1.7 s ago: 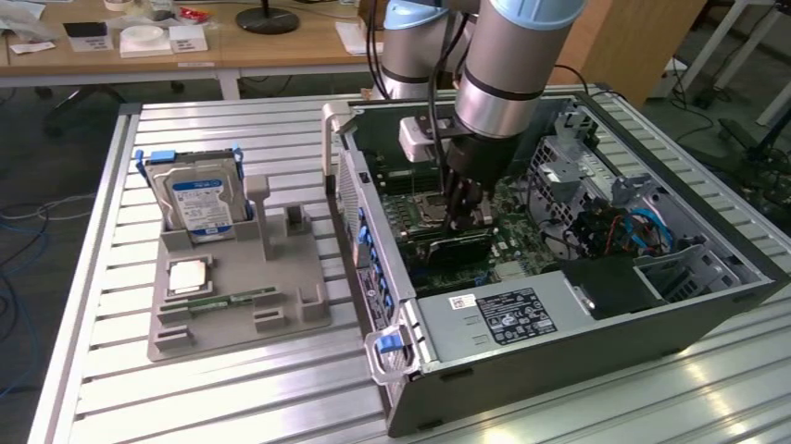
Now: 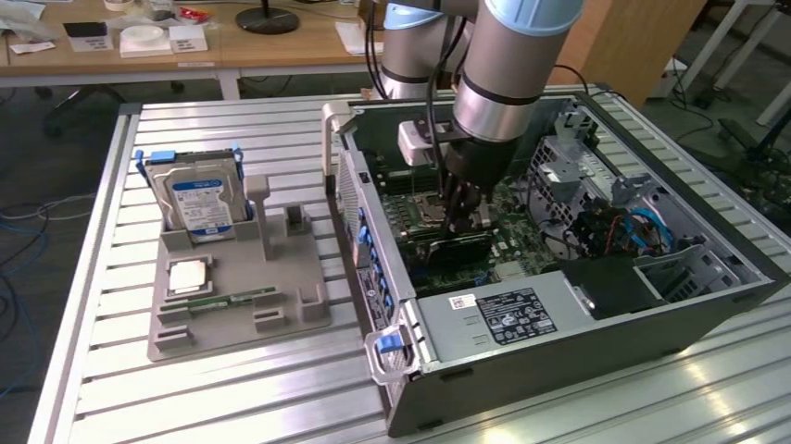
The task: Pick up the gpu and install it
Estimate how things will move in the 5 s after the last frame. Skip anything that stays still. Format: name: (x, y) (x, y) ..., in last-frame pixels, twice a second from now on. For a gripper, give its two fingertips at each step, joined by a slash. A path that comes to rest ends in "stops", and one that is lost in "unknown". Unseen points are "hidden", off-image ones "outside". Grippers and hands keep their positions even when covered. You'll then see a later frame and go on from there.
gripper: (448, 235)/(448, 235) (447, 236)/(447, 236) (447, 236)/(447, 236) (447, 236)/(447, 237) (447, 236)/(447, 237) (446, 237)/(447, 237) (446, 237)/(447, 237) (447, 235)/(447, 236) (448, 230)/(448, 230) (450, 223)/(451, 223) (453, 216)/(453, 216)

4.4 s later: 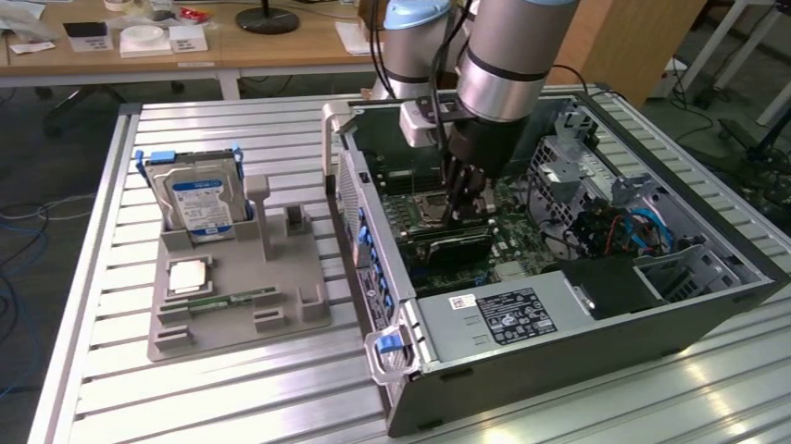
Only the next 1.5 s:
gripper: (450, 224)/(450, 225) (452, 217)/(452, 217) (454, 211)/(454, 212) (456, 205)/(456, 206)

